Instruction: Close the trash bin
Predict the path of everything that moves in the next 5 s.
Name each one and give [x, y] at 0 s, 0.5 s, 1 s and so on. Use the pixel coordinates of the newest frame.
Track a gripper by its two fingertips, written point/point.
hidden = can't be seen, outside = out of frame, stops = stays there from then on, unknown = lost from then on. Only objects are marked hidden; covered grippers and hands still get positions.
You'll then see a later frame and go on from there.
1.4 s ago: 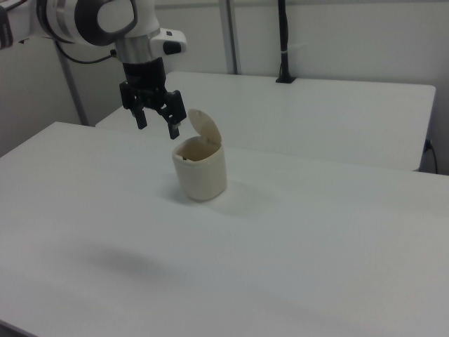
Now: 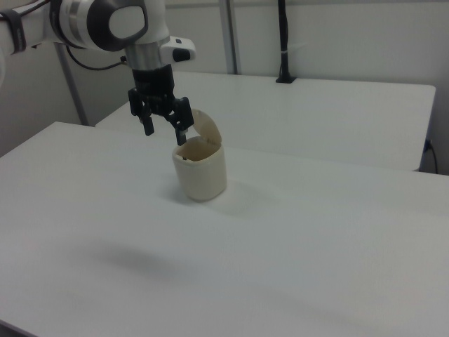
cream trash bin lid: [205, 127] [205, 127] [205, 127] [205, 127] [203, 131] [201, 138] [199, 145] stops
gripper: [182, 143]/[152, 135] [188, 142]/[161, 135] [202, 112]/[199, 111] [216, 85]/[213, 84] [211, 98]/[209, 97] [204, 122]/[201, 121] [193, 142]/[191, 141] [191, 149]/[189, 148] [191, 148]/[189, 147] [187, 135]/[172, 130] [175, 138]/[148, 129]

